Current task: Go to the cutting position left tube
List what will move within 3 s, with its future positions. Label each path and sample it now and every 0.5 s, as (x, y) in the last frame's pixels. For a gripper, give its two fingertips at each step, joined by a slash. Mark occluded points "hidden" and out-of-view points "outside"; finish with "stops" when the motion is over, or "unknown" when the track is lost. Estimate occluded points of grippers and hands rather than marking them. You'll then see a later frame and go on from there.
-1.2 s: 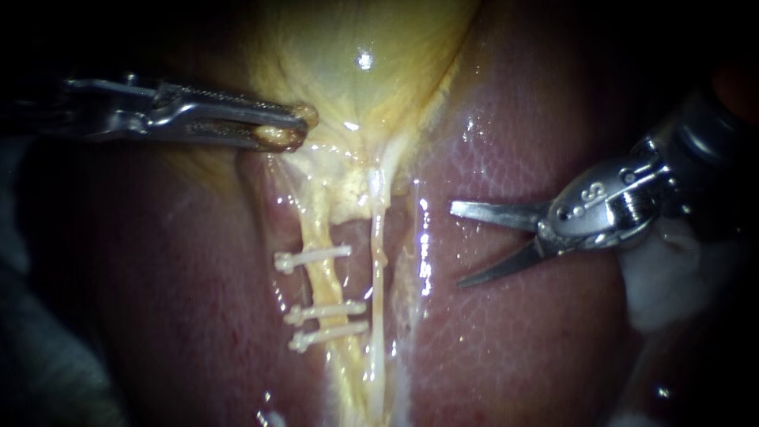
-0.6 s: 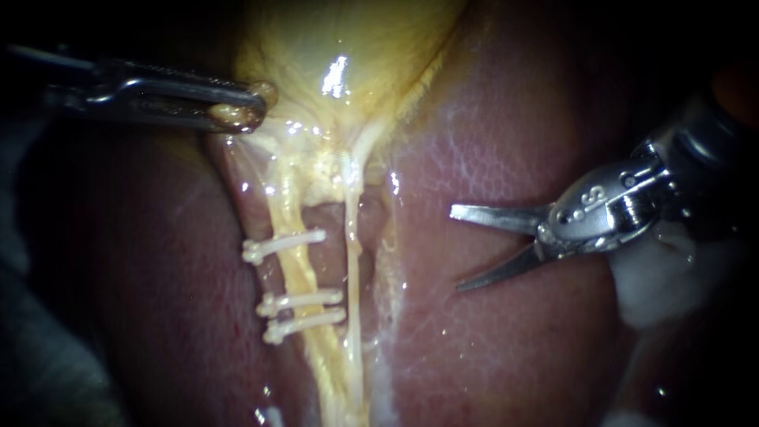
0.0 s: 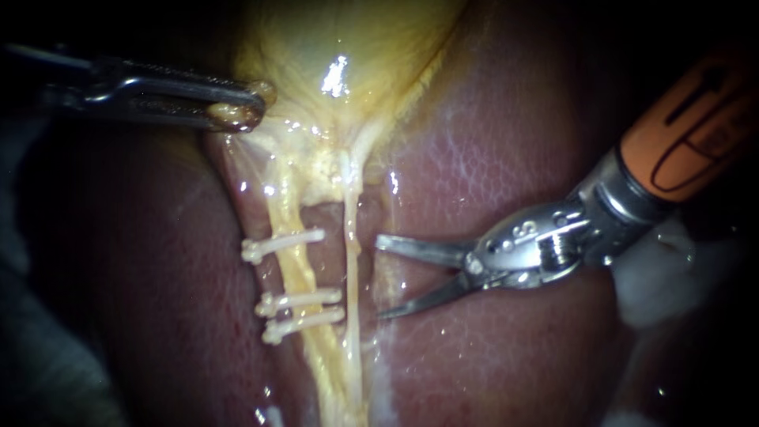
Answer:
right gripper: (377, 241)/(378, 317) (346, 246)/(342, 310) (328, 238)/(327, 295) (307, 250)/(303, 300) (265, 262)/(270, 309) (211, 269)/(233, 320) (196, 276)/(219, 330)

